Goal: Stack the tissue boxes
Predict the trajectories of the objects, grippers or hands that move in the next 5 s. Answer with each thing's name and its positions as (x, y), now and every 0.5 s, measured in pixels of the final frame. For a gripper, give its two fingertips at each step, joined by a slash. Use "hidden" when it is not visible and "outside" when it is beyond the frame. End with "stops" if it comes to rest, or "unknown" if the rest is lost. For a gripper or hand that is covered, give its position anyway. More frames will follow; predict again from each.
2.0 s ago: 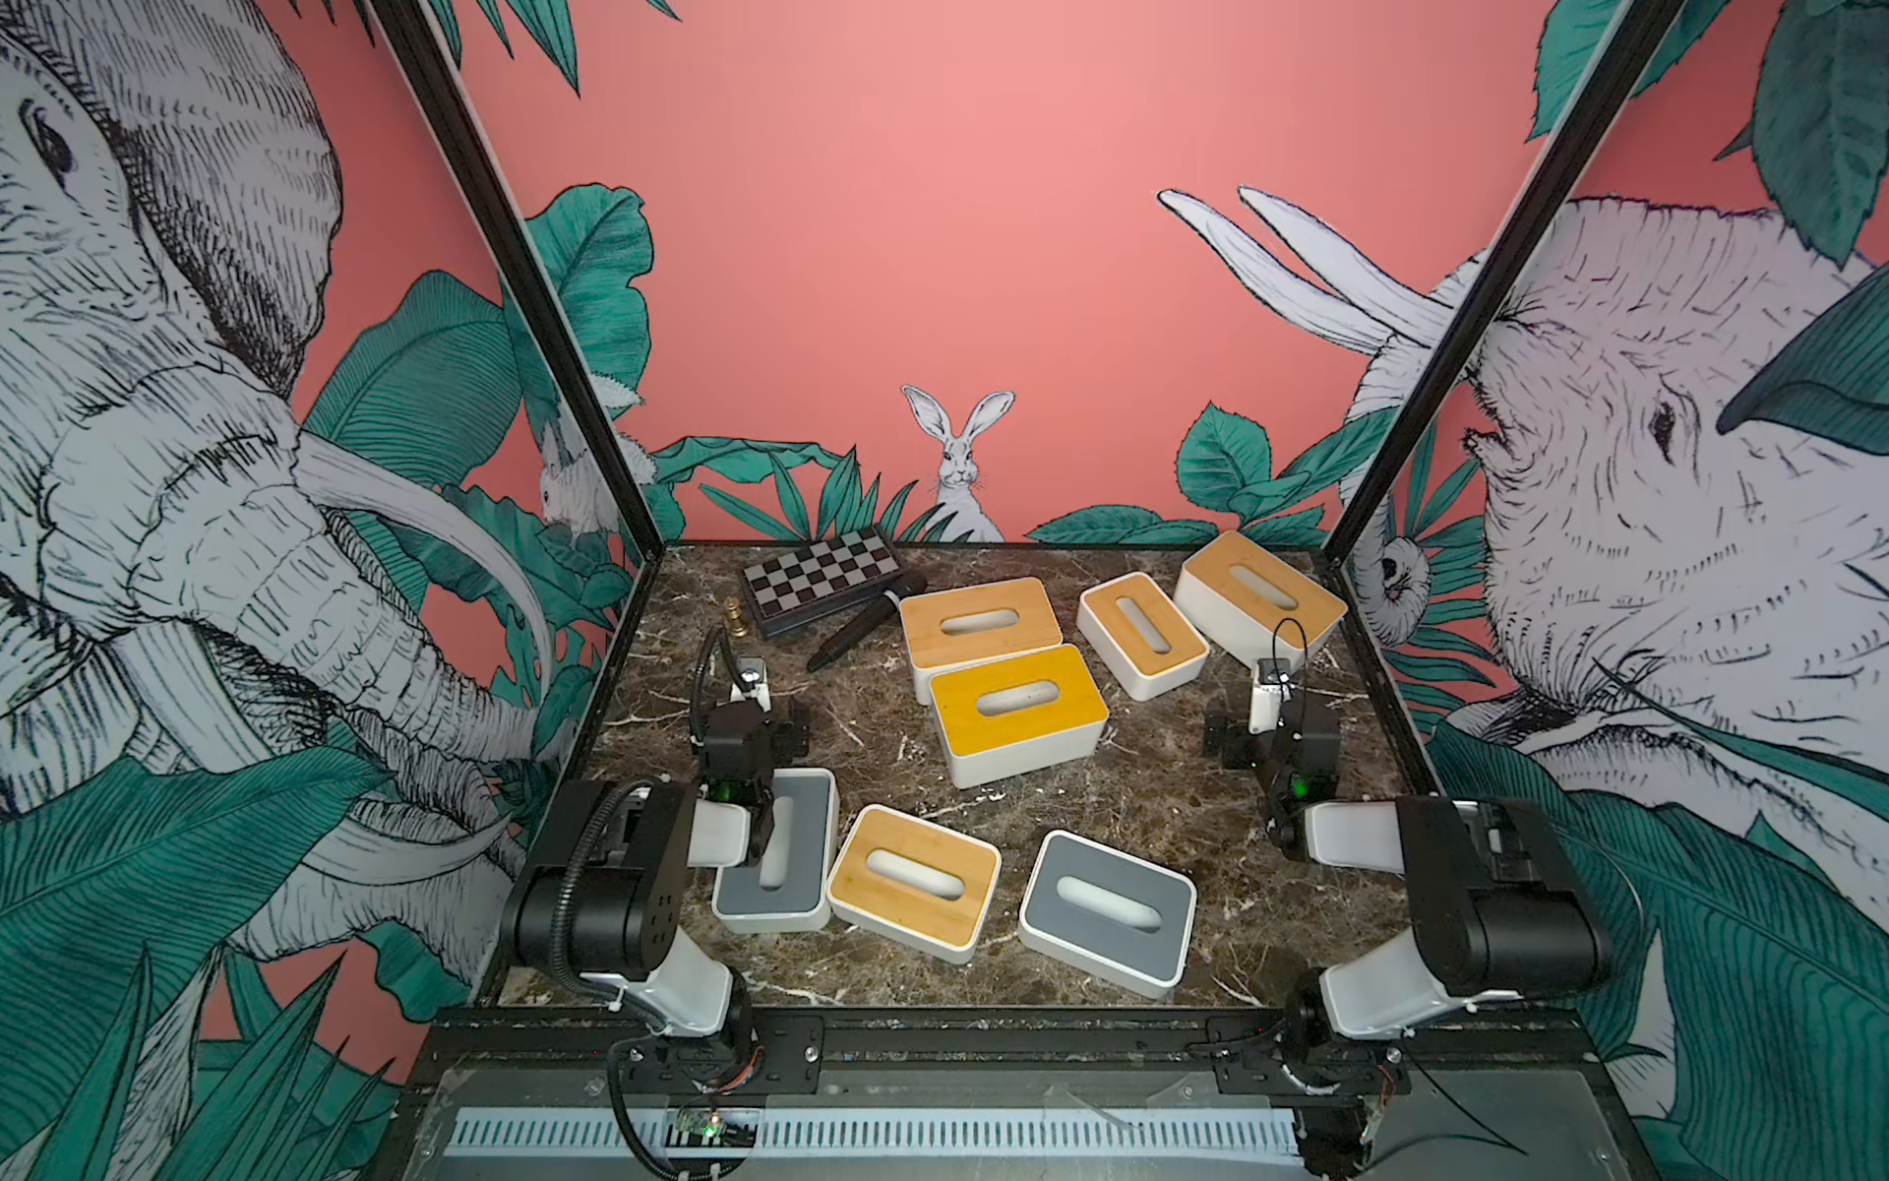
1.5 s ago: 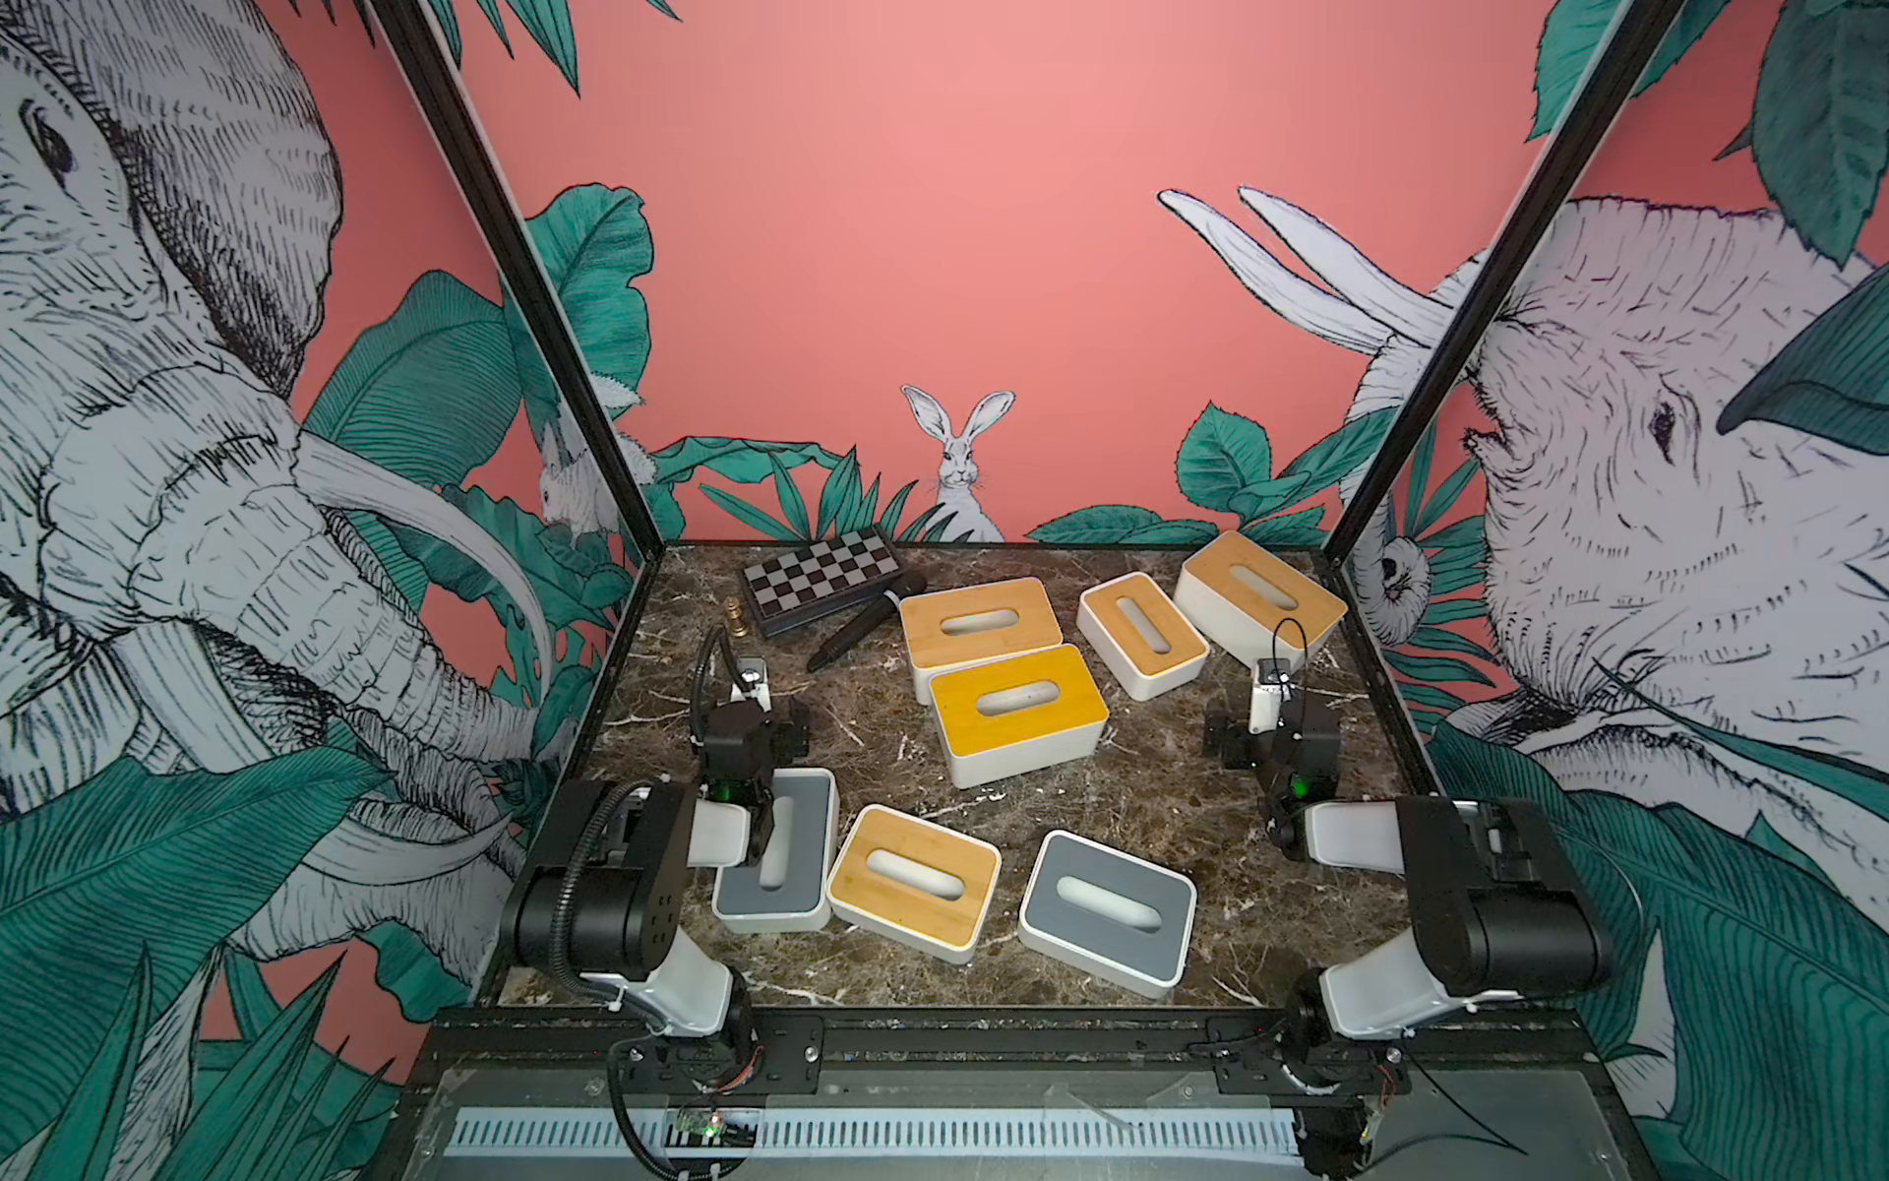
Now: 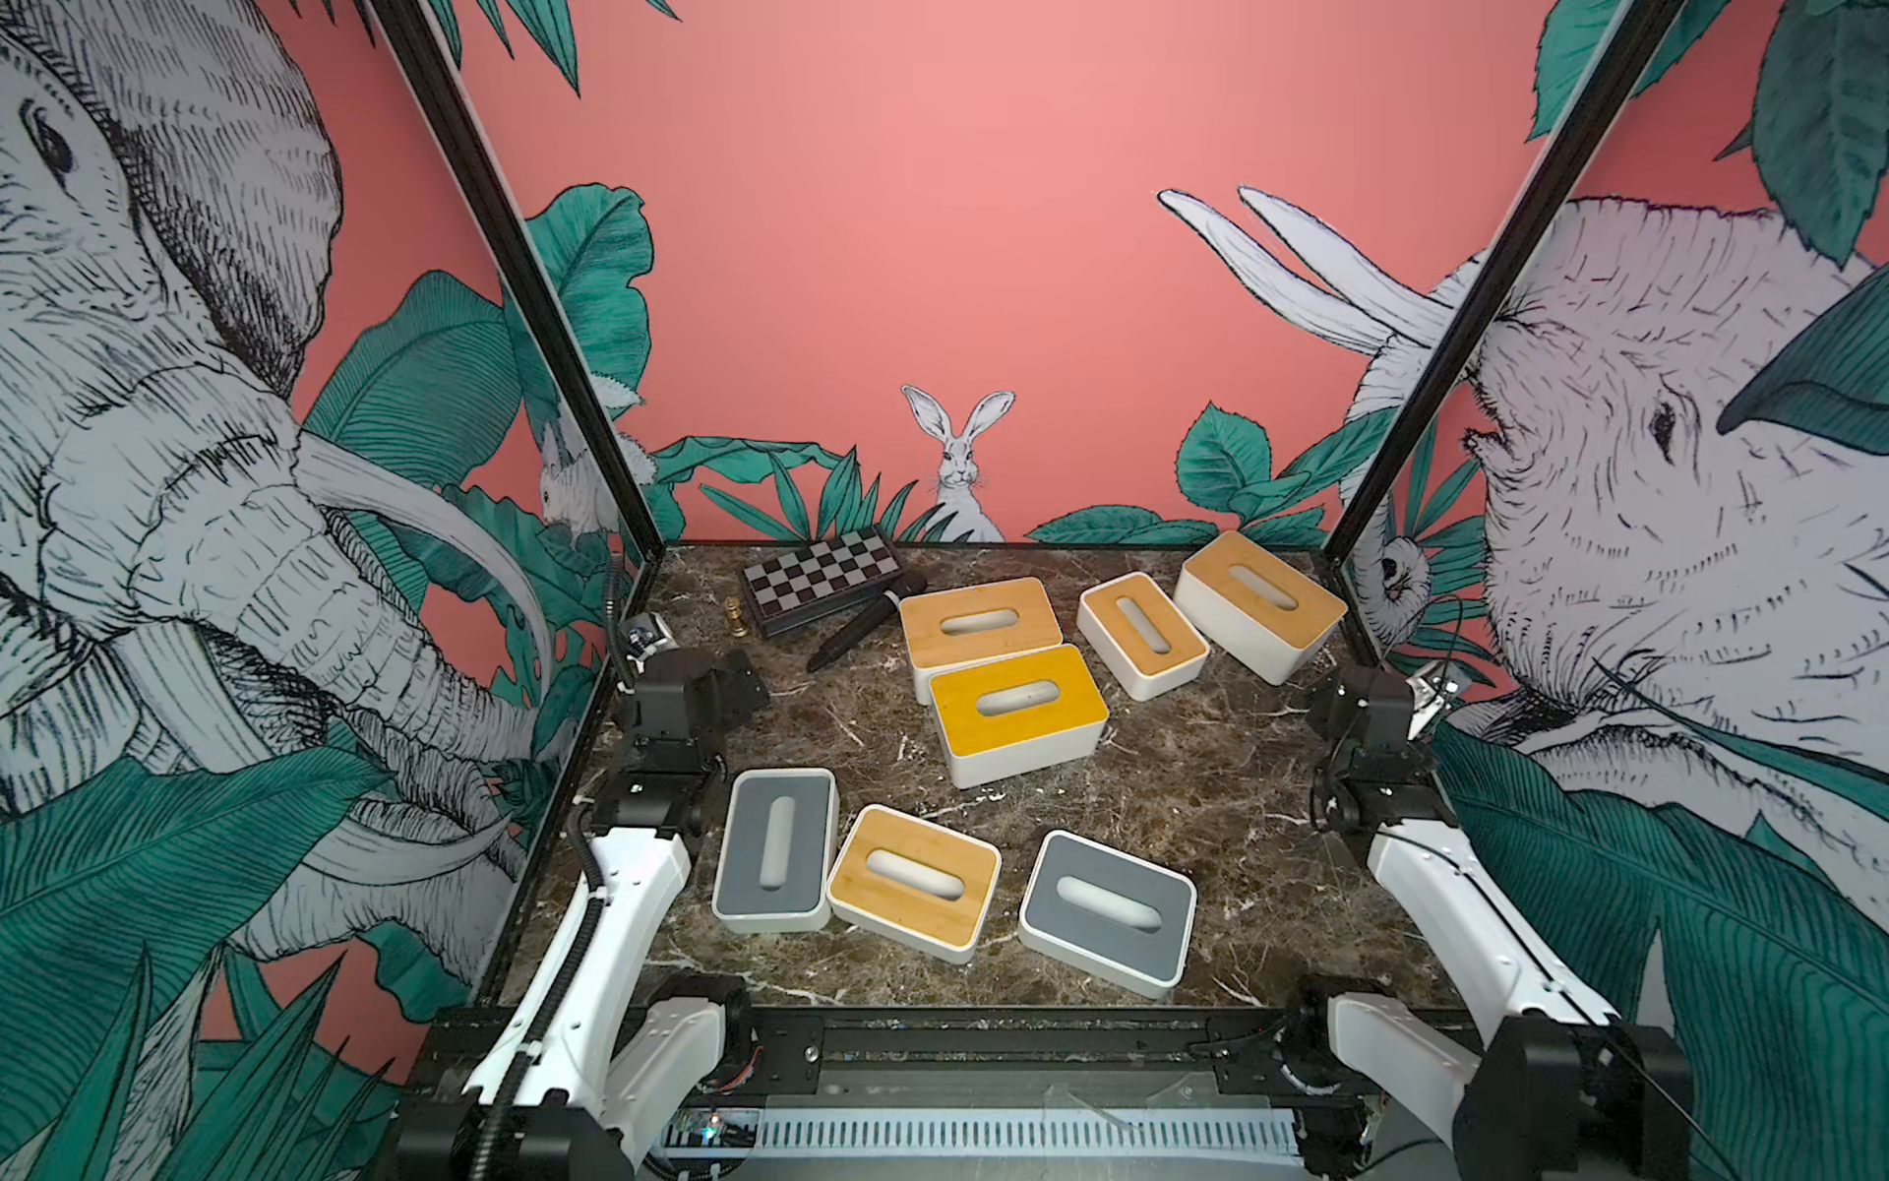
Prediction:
white tissue box with wooden lid: (980, 638) (980, 638) (981, 638) (982, 641) (980, 643) (992, 650) (998, 655) stops
robot's left gripper: (656, 695)/(734, 658) (777, 715)/(836, 675) (846, 663)/(896, 624) (889, 641)/(933, 602) (903, 633)/(947, 596) (925, 632)/(970, 597) (931, 655)/(977, 620) (935, 666)/(981, 630) (923, 637)/(970, 600) (865, 646)/(921, 613) (864, 718)/(929, 689)
robot's right gripper: (1344, 674)/(1406, 736) (1179, 619)/(1238, 661) (1037, 618)/(1092, 640) (1000, 586)/(1046, 611) (998, 601)/(1043, 628) (1015, 623)/(1062, 653) (1023, 627)/(1070, 658) (1030, 632)/(1079, 662) (1046, 618)/(1097, 648) (1077, 608)/(1134, 635) (1096, 691)/(1163, 710)

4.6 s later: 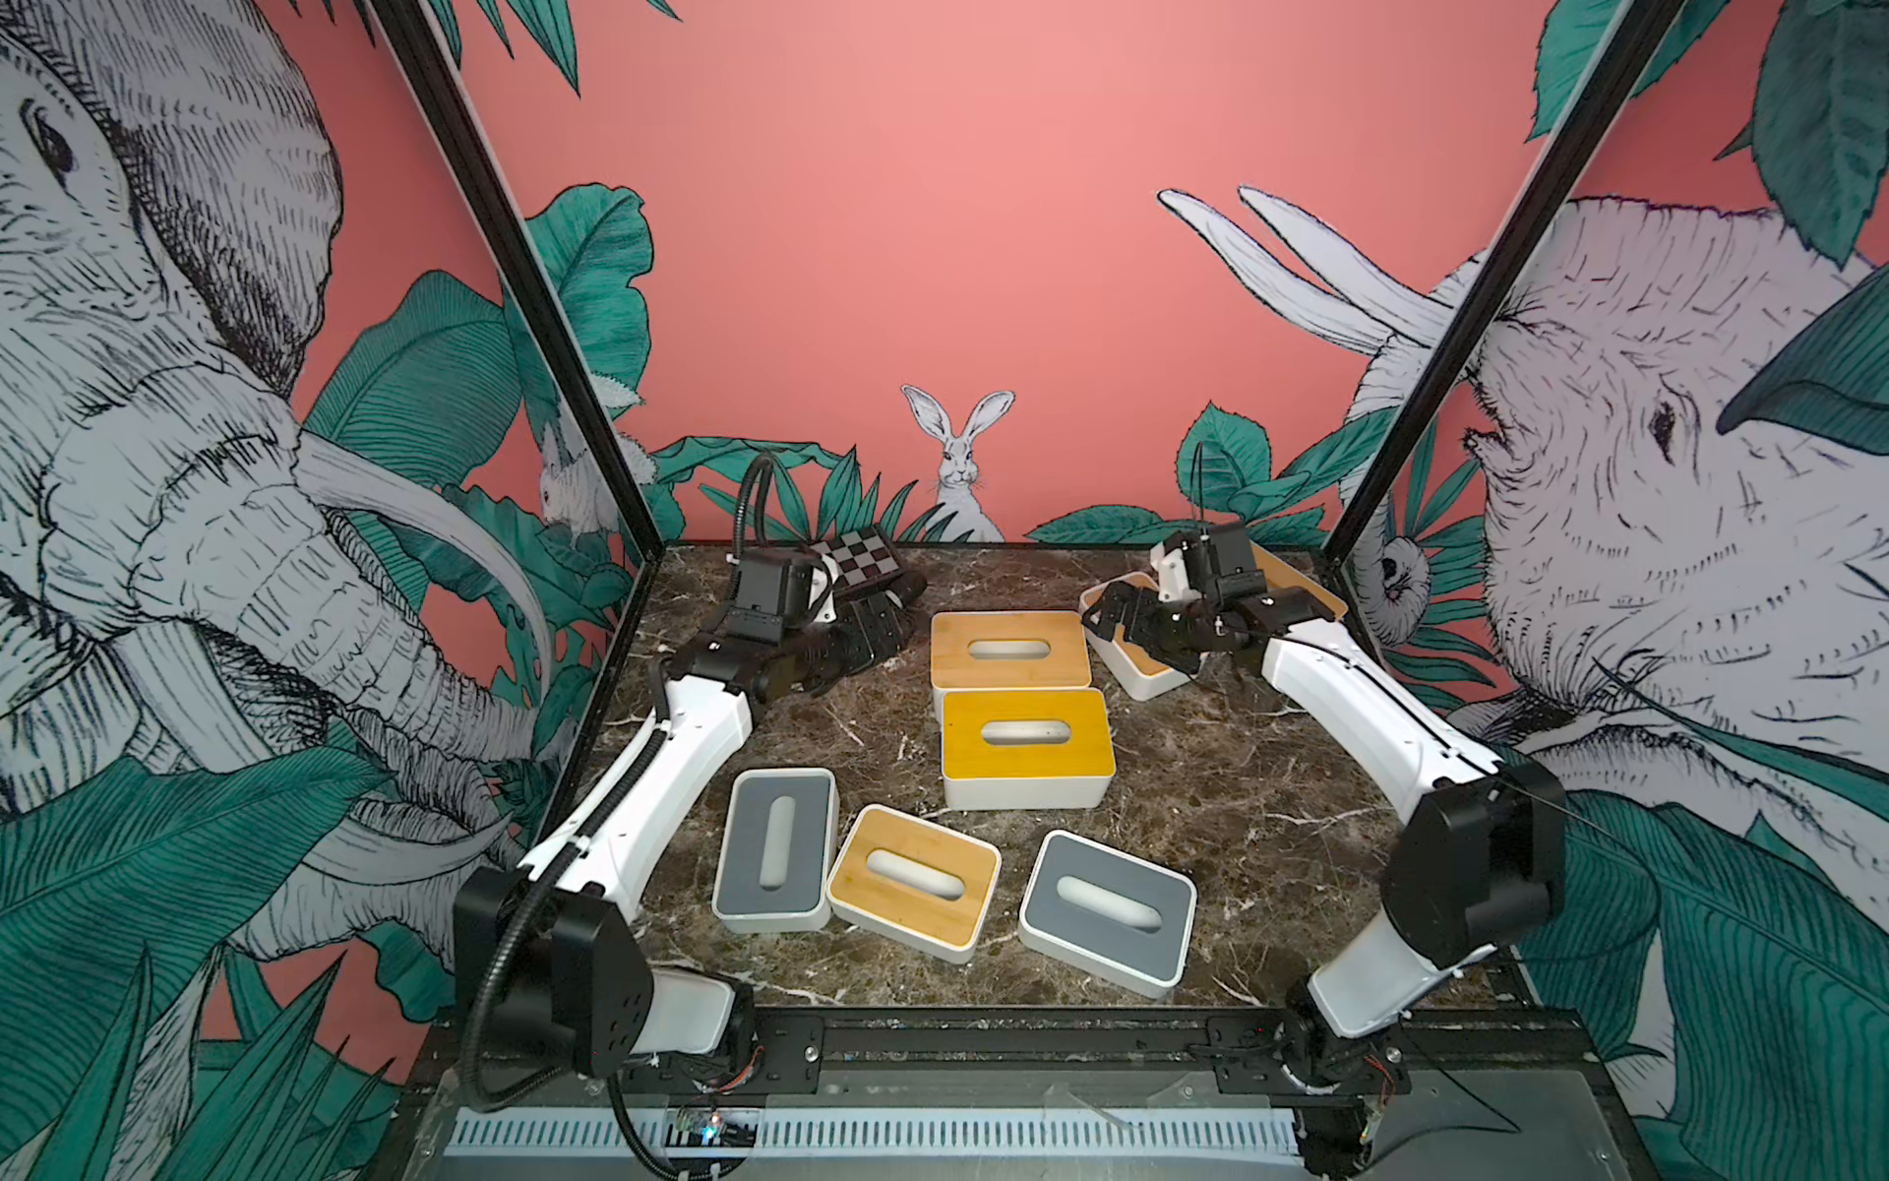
white tissue box with yellow lid: (1027, 747) (1027, 747) (1027, 747) (1029, 747) (1033, 747) (1032, 746) (1032, 743) (1043, 739) (1043, 718) (1028, 661) (1021, 632)
robot's left gripper: (858, 658)/(916, 625) (870, 725)/(936, 696) (870, 728)/(936, 702) (872, 729)/(938, 703) (879, 718)/(944, 693) (880, 730)/(944, 703) (880, 729)/(943, 702) (873, 725)/(937, 699) (848, 683)/(915, 657) (824, 667)/(892, 642) (827, 673)/(894, 647)
robot's right gripper: (1084, 619)/(1144, 644) (1085, 706)/(1153, 723) (1063, 730)/(1119, 740) (1071, 728)/(1120, 737) (1069, 730)/(1115, 738) (1070, 730)/(1110, 738) (1072, 733)/(1110, 740) (1081, 733)/(1119, 740) (1086, 714)/(1124, 723) (1067, 639)/(1106, 646) (1068, 611)/(1105, 618)

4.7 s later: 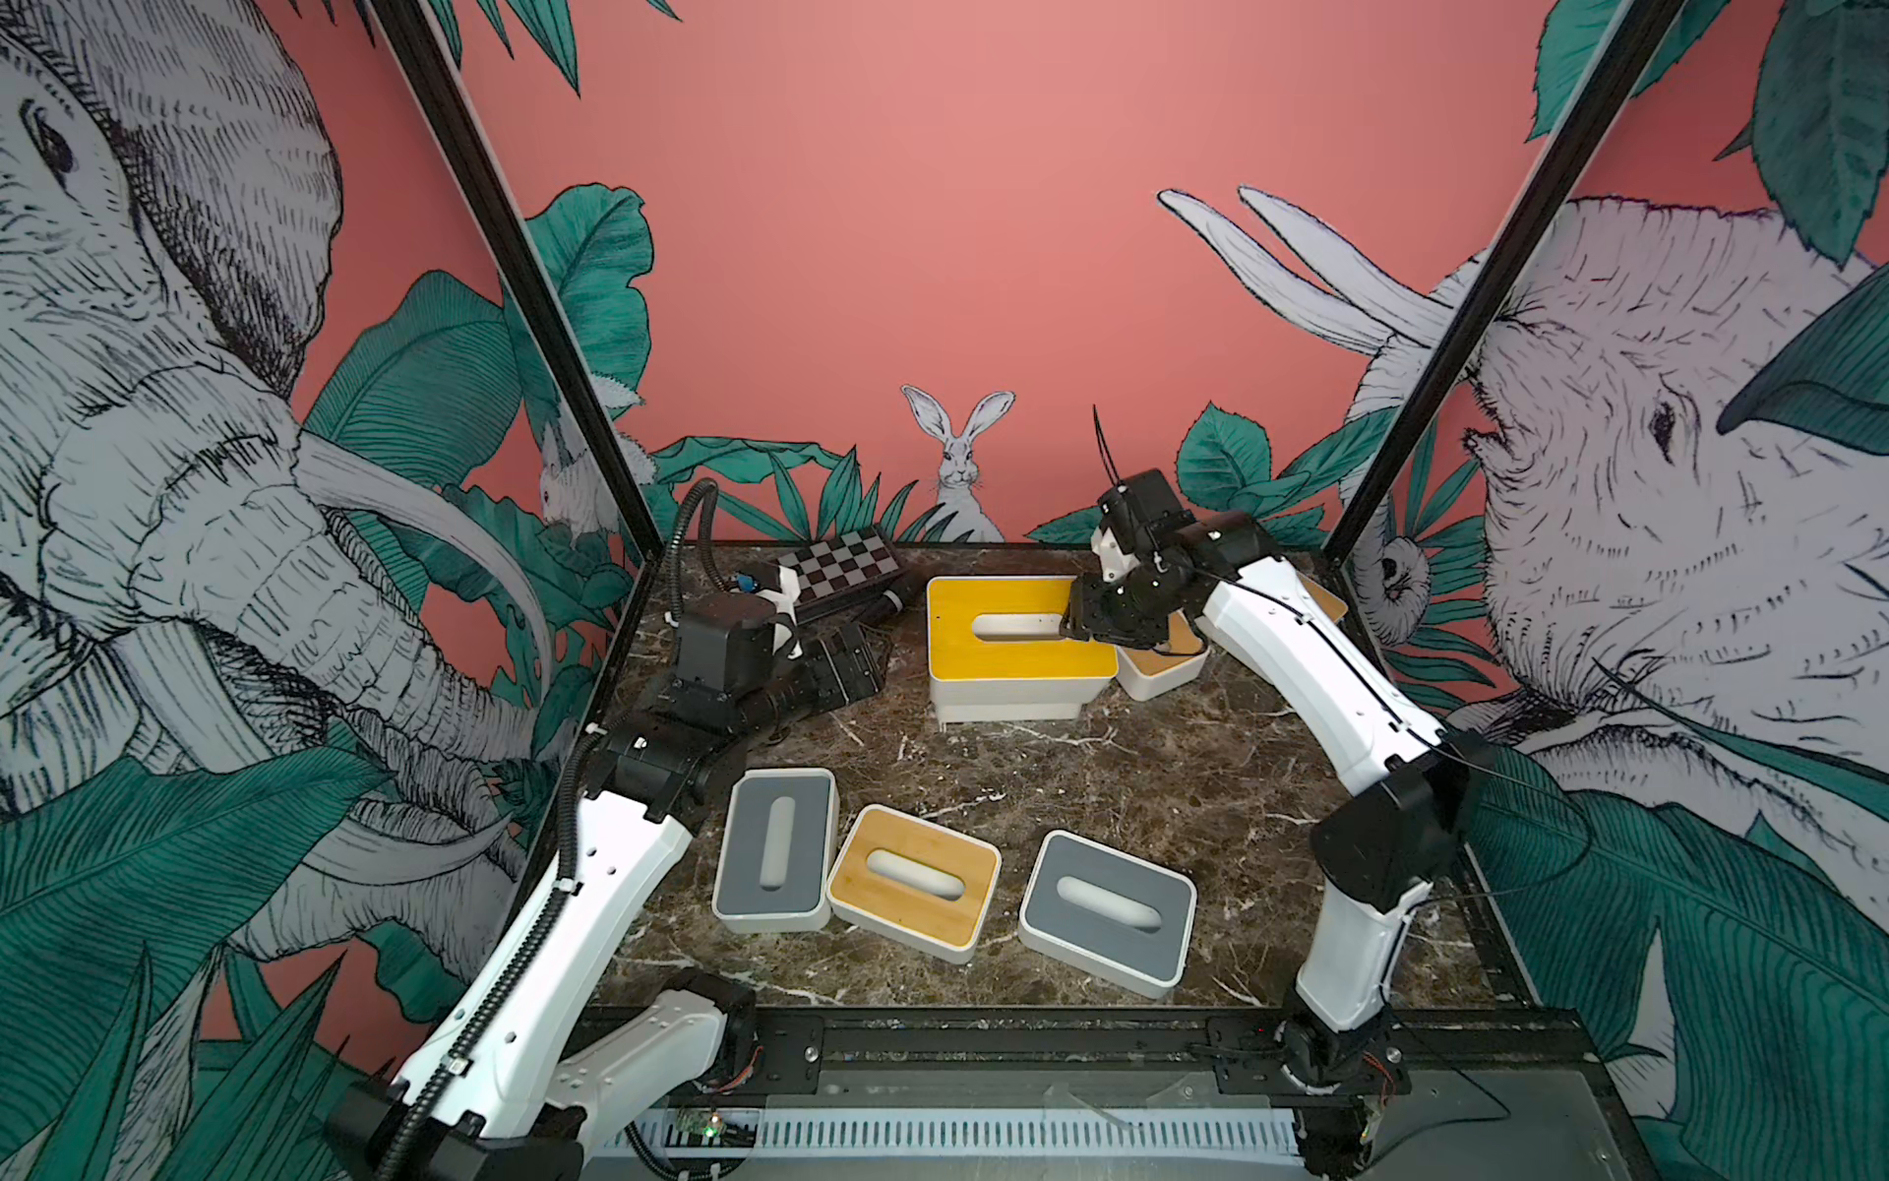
robot's left gripper: (822, 666)/(890, 641) (830, 674)/(895, 647) (832, 679)/(896, 651) (835, 683)/(898, 653) (837, 683)/(899, 654) (840, 683)/(902, 653) (870, 663)/(929, 633) (910, 614)/(968, 588) (931, 614)/(988, 589) stops
robot's right gripper: (1064, 628)/(1103, 634) (1064, 607)/(1101, 613) (1058, 609)/(1094, 616) (1057, 608)/(1093, 615) (1057, 607)/(1093, 614) (1047, 590)/(1095, 602) (1067, 583)/(1135, 604) (1063, 600)/(1123, 626) (1054, 590)/(1107, 621) (1050, 600)/(1102, 633) (1041, 603)/(1094, 635)

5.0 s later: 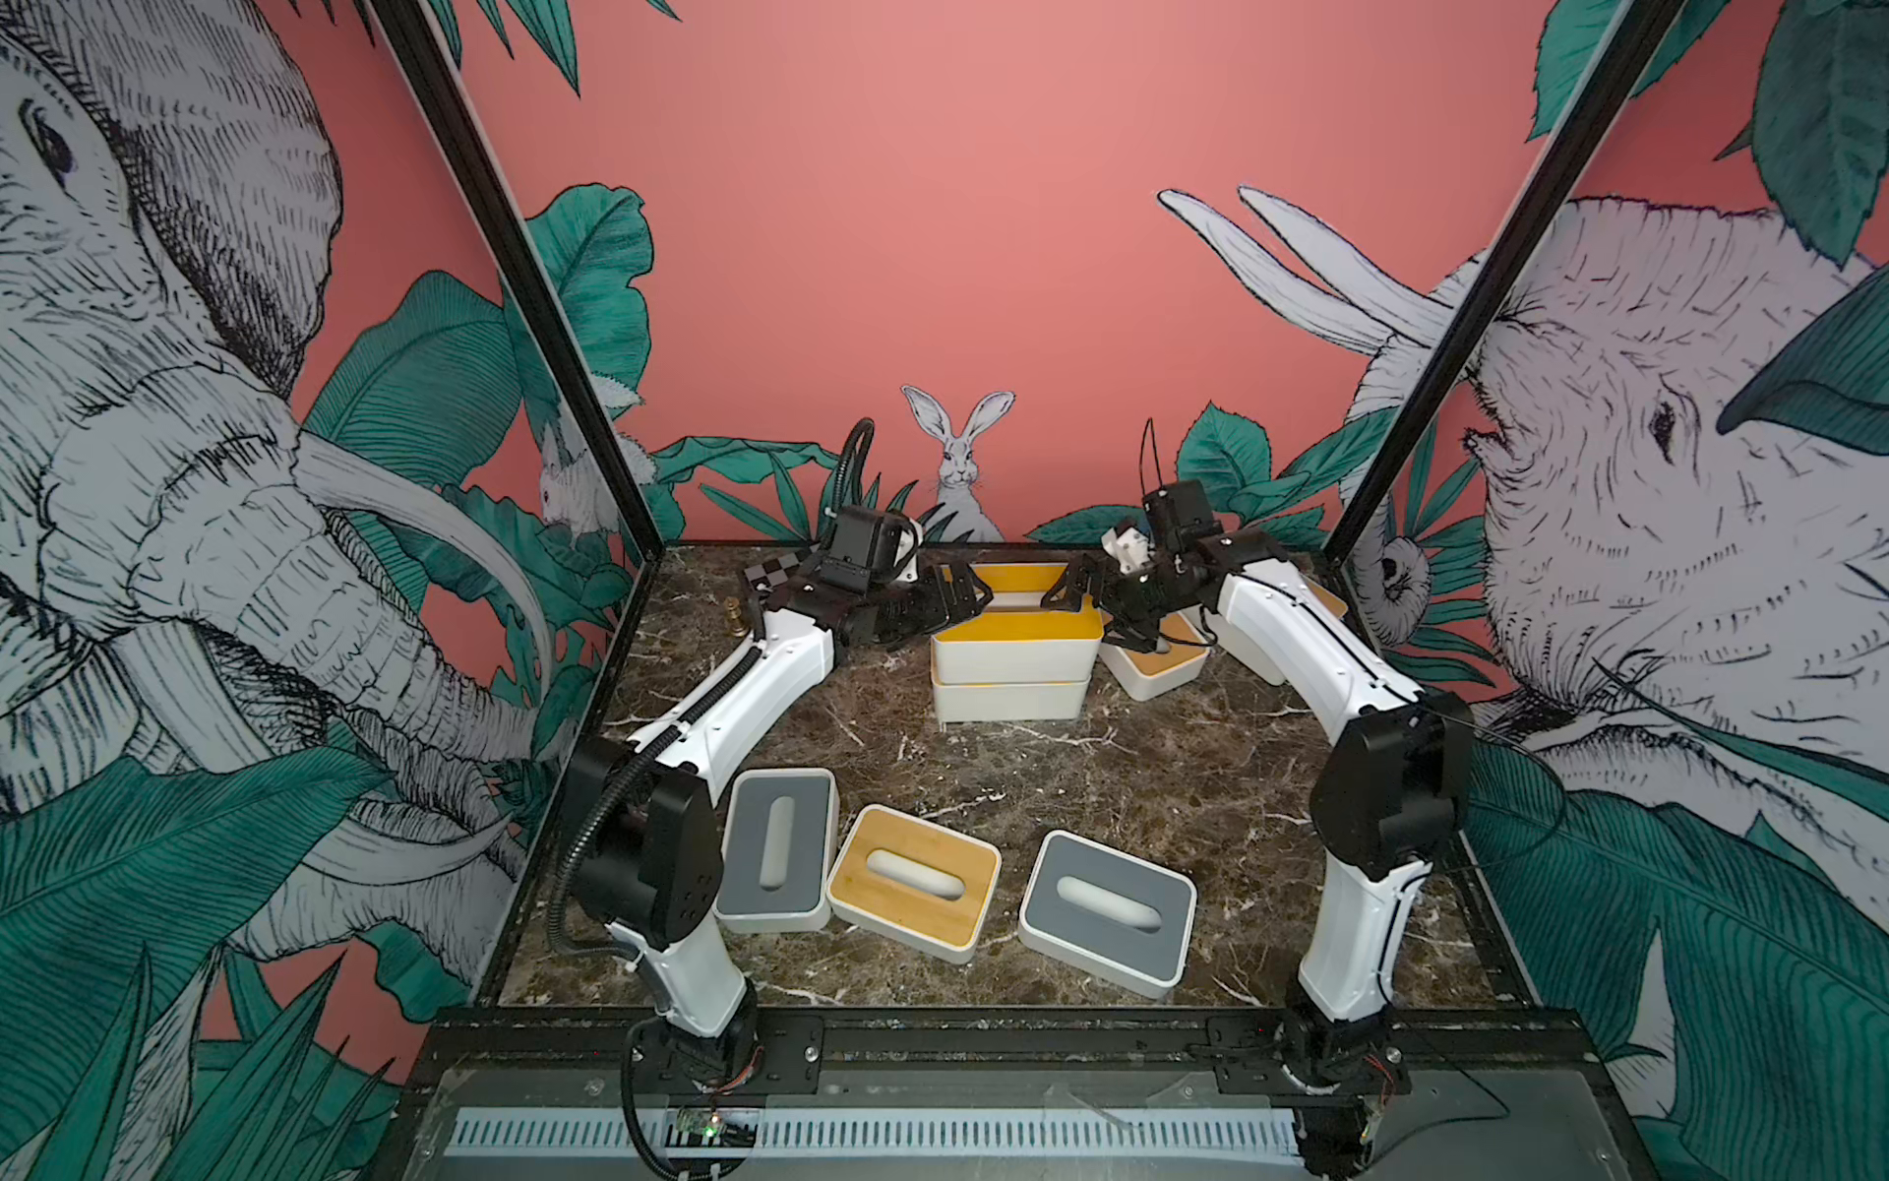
robot's left gripper: (935, 620)/(993, 594) (932, 621)/(990, 596) (926, 617)/(986, 592) (869, 587)/(937, 569) (842, 631)/(912, 618) (851, 642)/(918, 626) (854, 644)/(921, 629) (865, 647)/(931, 632) stops
robot's right gripper: (1042, 603)/(1094, 635) (1038, 604)/(1091, 637) (1062, 595)/(1117, 629) (1128, 577)/(1188, 612) (1267, 583)/(1329, 636) (1276, 608)/(1293, 672) (1269, 591)/(1260, 648) (1275, 601)/(1263, 647) stops

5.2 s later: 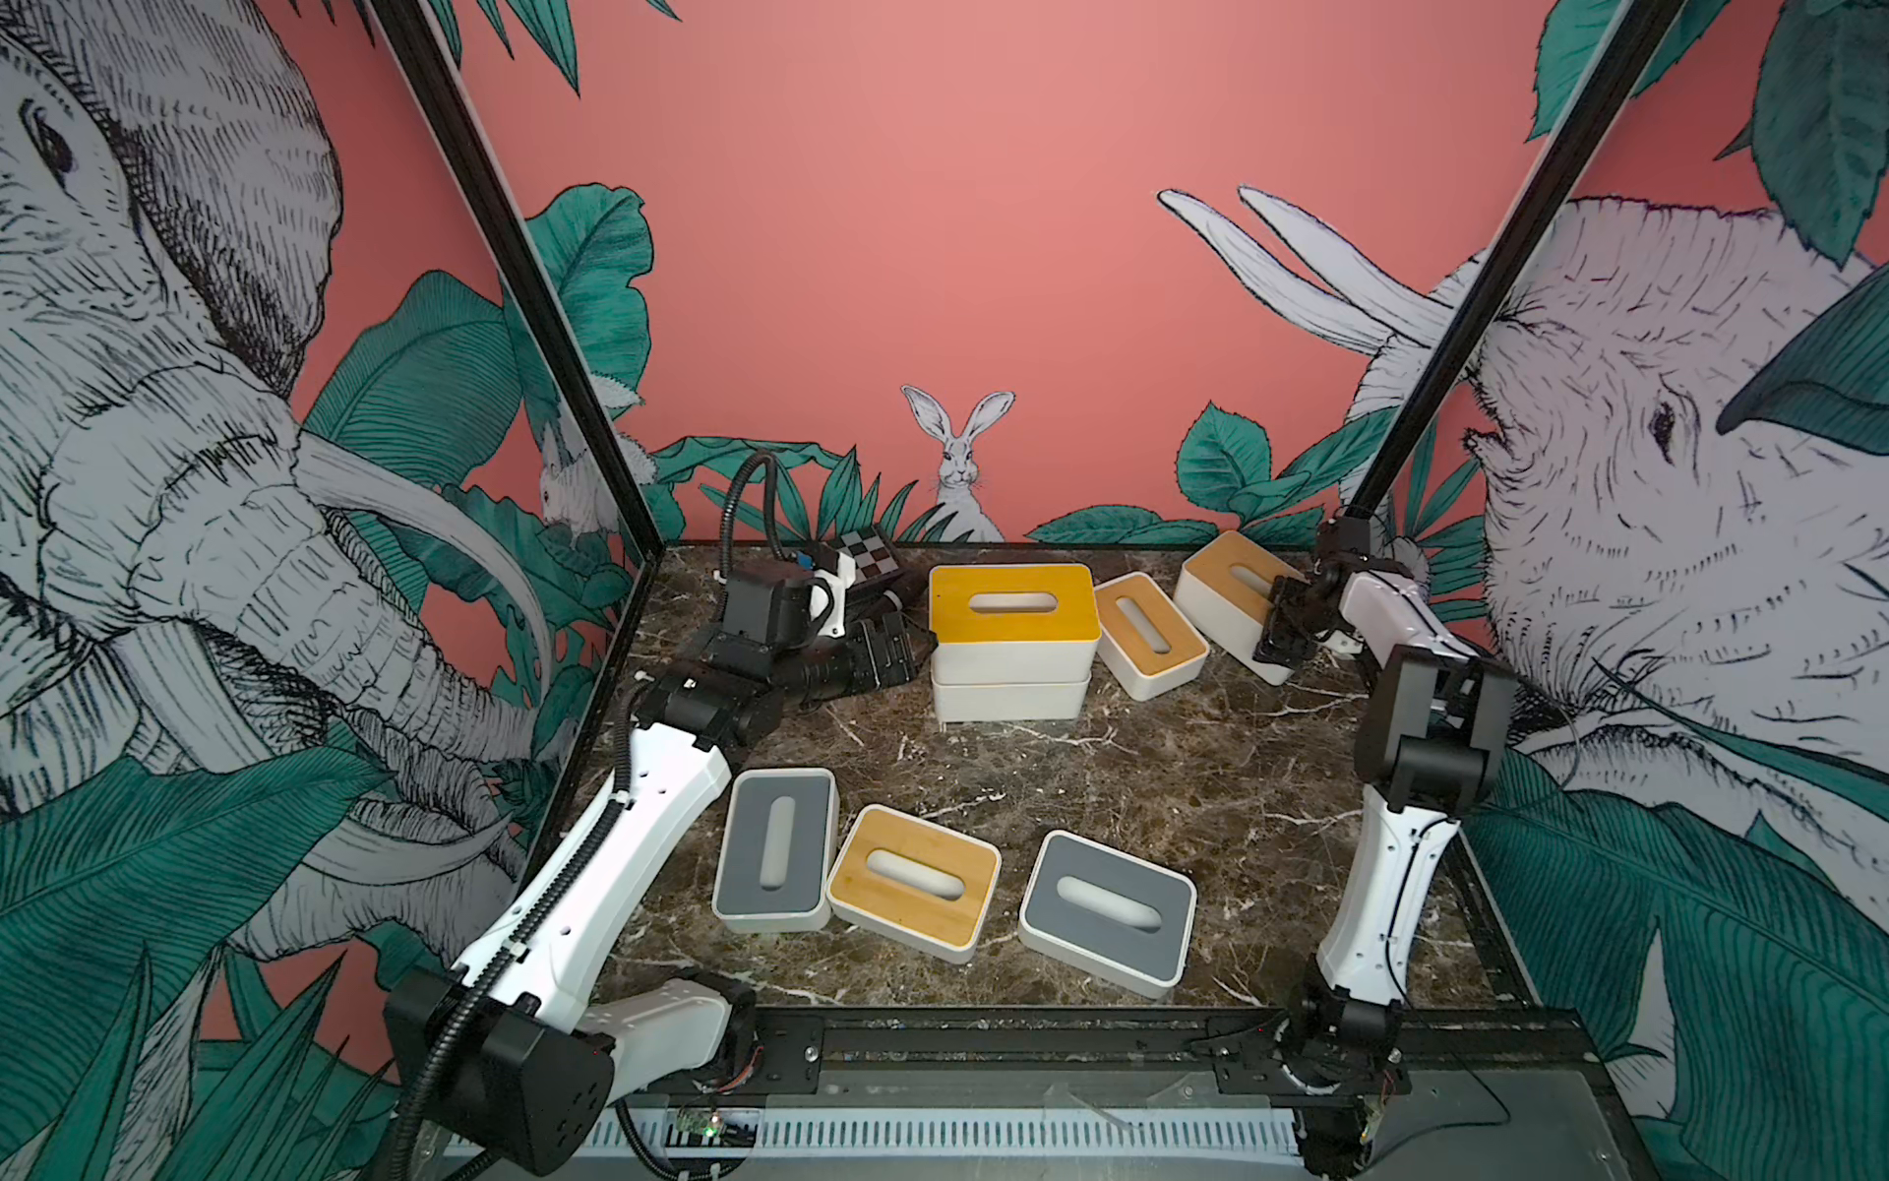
white tissue box with wooden lid: (1257, 605) (1271, 619) (1285, 633) (1296, 646) (1297, 650) (1272, 615) (1178, 563) (1089, 554) (1031, 566) (1011, 575) (1008, 573)
robot's left gripper: (871, 658)/(934, 640) (870, 659)/(933, 641) (870, 658)/(933, 639) (875, 655)/(936, 634) (877, 656)/(937, 634) (879, 655)/(938, 632) (879, 653)/(937, 631) (870, 643)/(928, 625) (862, 649)/(921, 635) (884, 646)/(941, 621) (899, 618)/(956, 591)
robot's right gripper: (1270, 609)/(1258, 657) (1269, 615)/(1259, 654) (1304, 640)/(1294, 674) (1316, 657)/(1308, 692) (1323, 664)/(1320, 702) (1290, 623)/(1290, 665) (1193, 566)/(1197, 609) (1102, 557)/(1111, 599) (1057, 570)/(1067, 611) (1043, 577)/(1053, 617) (1038, 568)/(1046, 614)

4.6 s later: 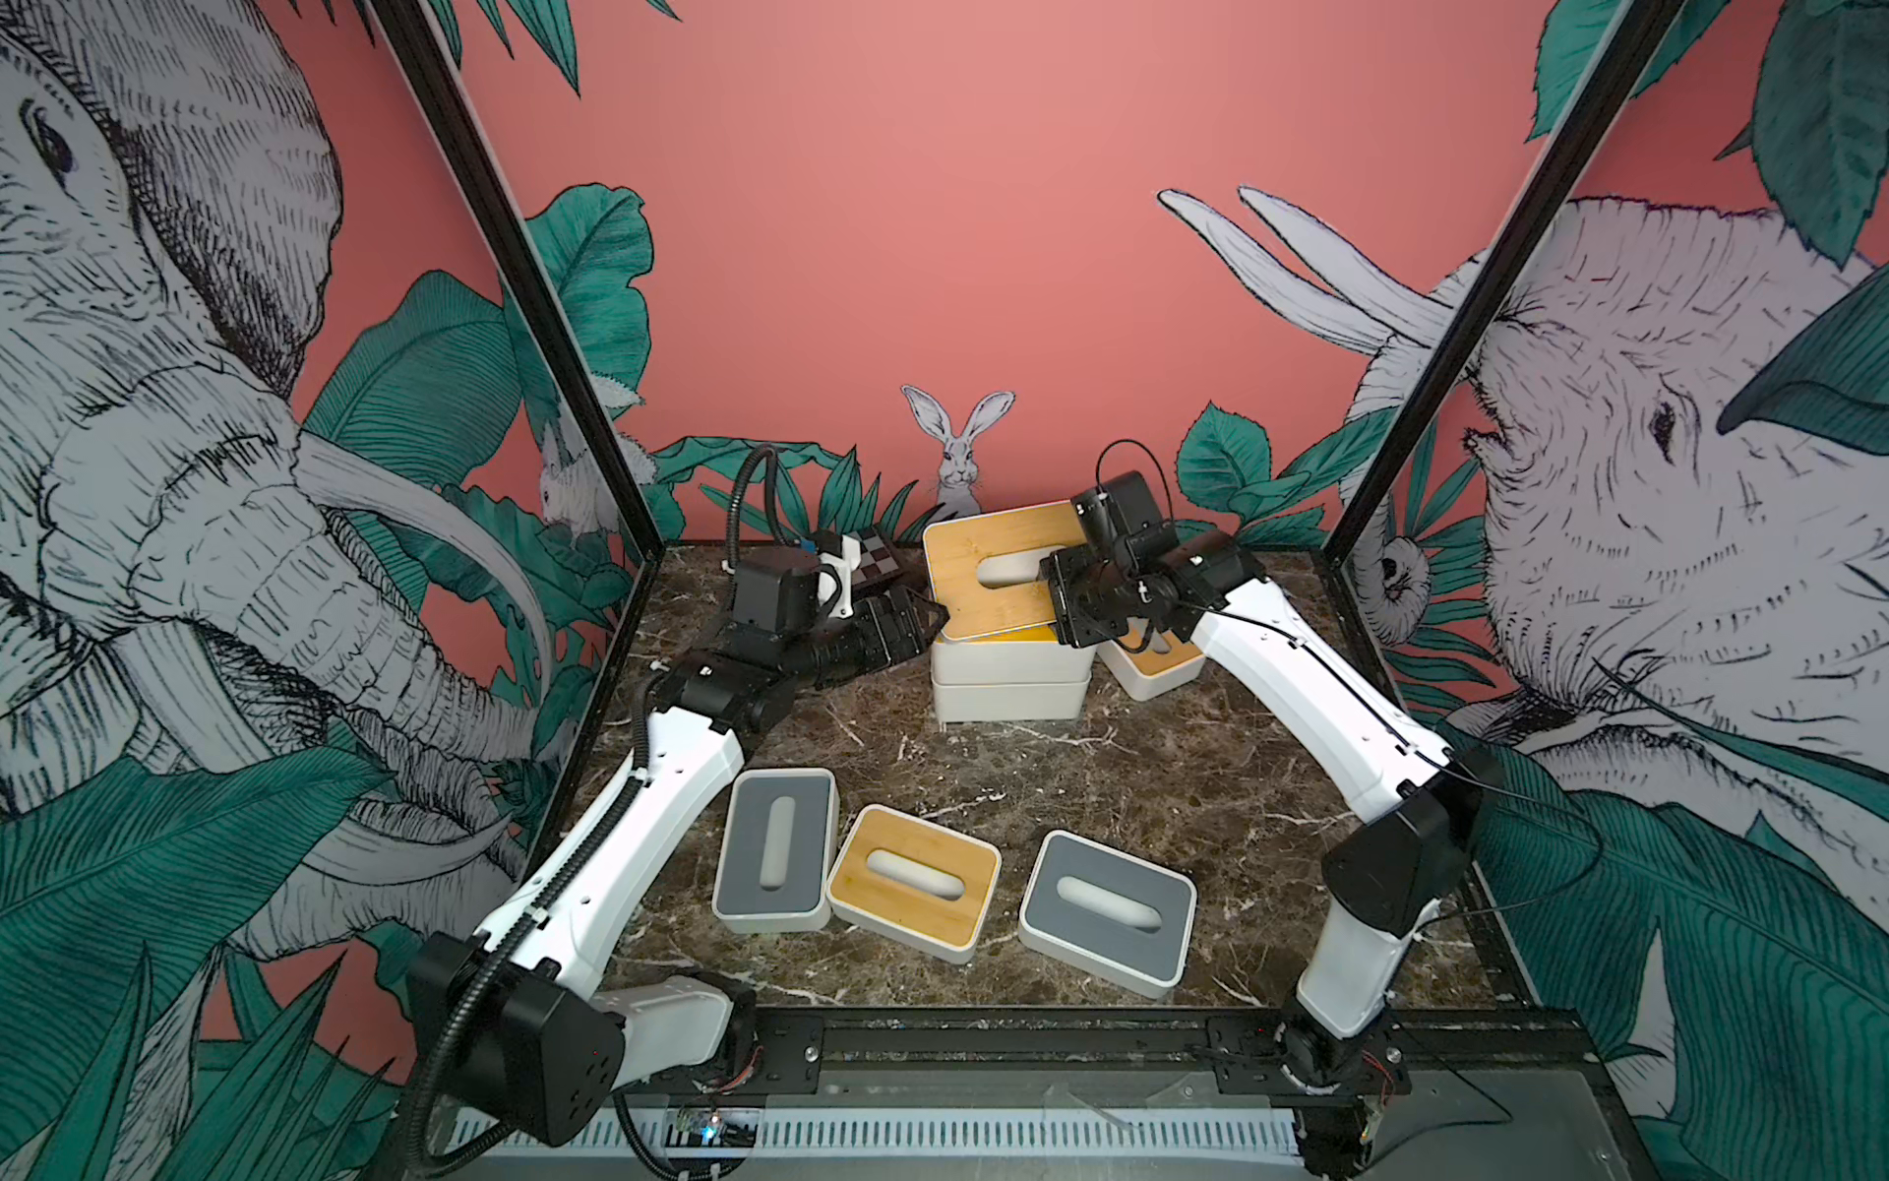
robot's left gripper: (887, 639)/(945, 614) (899, 619)/(956, 593) (899, 608)/(956, 580) (883, 595)/(938, 566) (871, 598)/(921, 561) (901, 584)/(937, 535) (913, 555)/(948, 505) (921, 547)/(956, 497) stops
robot's right gripper: (1043, 577)/(1053, 619) (1035, 567)/(1044, 614) (1033, 553)/(1041, 608) (1043, 526)/(1057, 601) (1124, 515)/(1171, 577) (1081, 511)/(1123, 552) (1071, 501)/(1103, 544) (1073, 505)/(1100, 553) stops

